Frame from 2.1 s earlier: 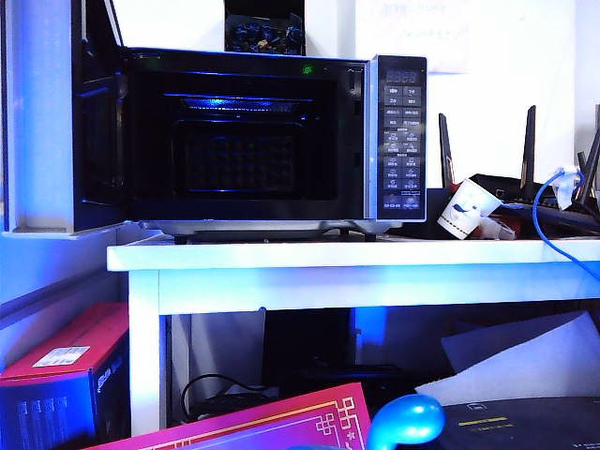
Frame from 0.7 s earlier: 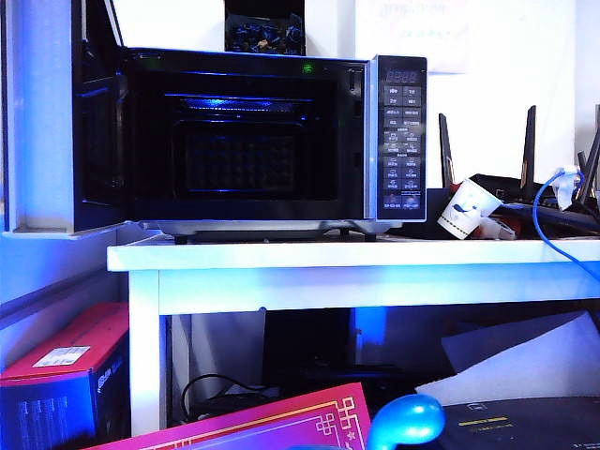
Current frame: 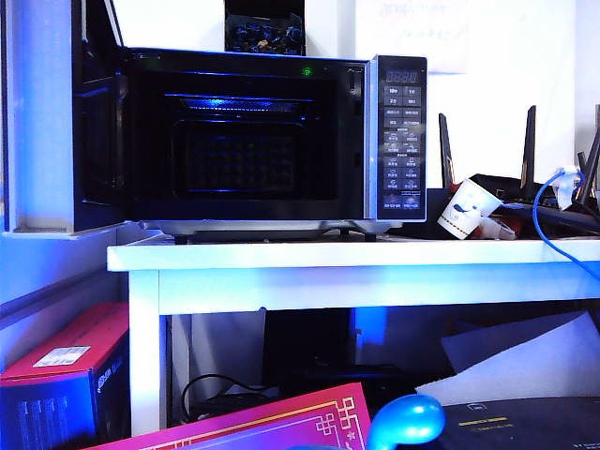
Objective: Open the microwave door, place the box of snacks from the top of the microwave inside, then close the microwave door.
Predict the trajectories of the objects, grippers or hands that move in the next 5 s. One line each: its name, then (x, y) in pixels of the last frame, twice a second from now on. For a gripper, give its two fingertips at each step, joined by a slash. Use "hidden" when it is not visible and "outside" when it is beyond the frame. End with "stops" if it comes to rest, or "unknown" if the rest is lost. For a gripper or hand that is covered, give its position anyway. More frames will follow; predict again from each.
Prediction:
white snack box: hidden hidden hidden hidden hidden hidden hidden hidden hidden (263, 49) (260, 99)
robot's right gripper: outside outside outside outside outside outside outside outside outside (275, 21)/(292, 51) (266, 129)/(293, 141)

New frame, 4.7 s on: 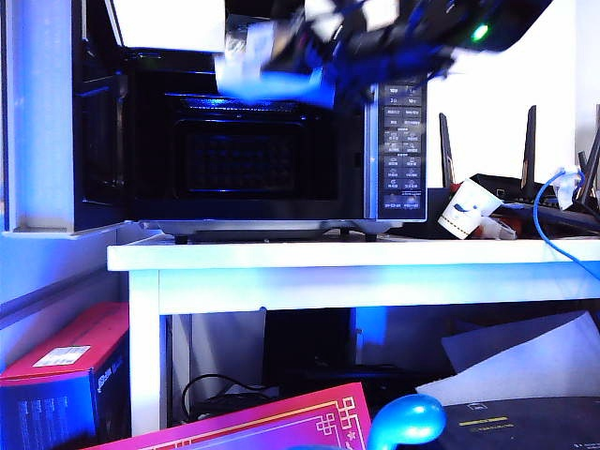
white snack box: (262, 69) (258, 119) (252, 160) (250, 169) (252, 170) (252, 179) (254, 185) stops
robot's right gripper: (263, 63)/(286, 85) (263, 145)/(291, 156) (245, 167)/(272, 175) (243, 173)/(269, 180) (244, 177)/(271, 183) (234, 177)/(277, 186) (236, 174)/(279, 180) (241, 177)/(285, 179) (255, 165)/(298, 162) (255, 175)/(297, 179) (253, 193)/(278, 195)

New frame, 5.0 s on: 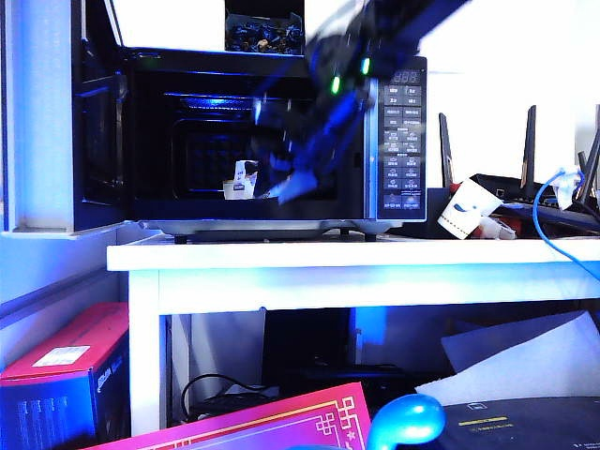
white snack box: (256, 184) (256, 184) (254, 184) (254, 184) (254, 184) (249, 184) (243, 185) (244, 185) (245, 185) (245, 185) (239, 185)
robot's right gripper: (253, 196)/(278, 198) (245, 205)/(270, 208) (251, 167)/(277, 171) (261, 170)/(286, 171) (259, 171)/(285, 171) (255, 195)/(280, 194) (250, 191)/(276, 190) (252, 150)/(277, 151) (257, 167)/(280, 167) (252, 172)/(274, 172) (249, 182)/(271, 181)

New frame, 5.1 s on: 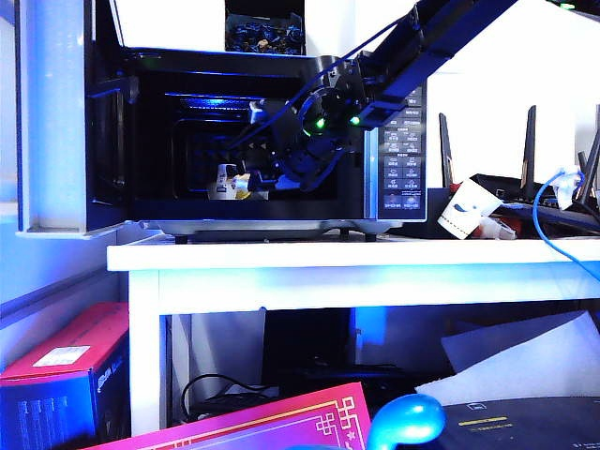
black microwave door: (70, 114) (70, 114) (70, 114) (70, 114) (70, 114) (70, 114) (68, 114) (79, 114) (134, 113) (240, 119) (244, 129)
robot's left gripper: outside outside outside outside outside outside outside outside (123, 21)/(125, 20) (214, 25)/(216, 23) (256, 45)/(258, 44)
robot's right gripper: (250, 187)/(272, 186) (281, 49)/(300, 52) outside stops

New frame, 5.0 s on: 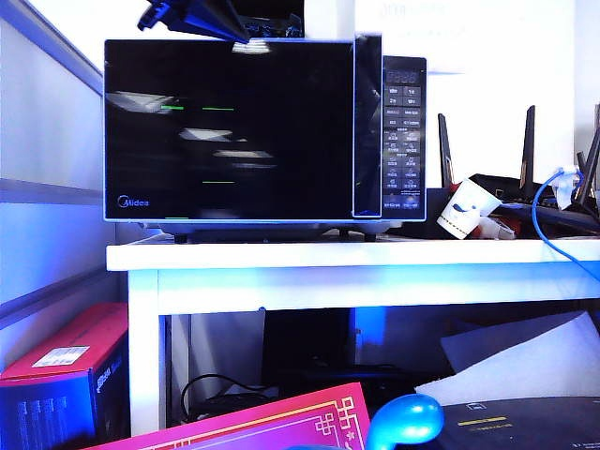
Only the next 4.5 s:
robot's left gripper: (254, 45)/(256, 44) (277, 51)/(278, 50) (282, 75)/(284, 75) (272, 82)/(274, 82) (231, 28)/(233, 27) outside outside outside (14, 202)/(16, 201) (14, 207)/(16, 206)

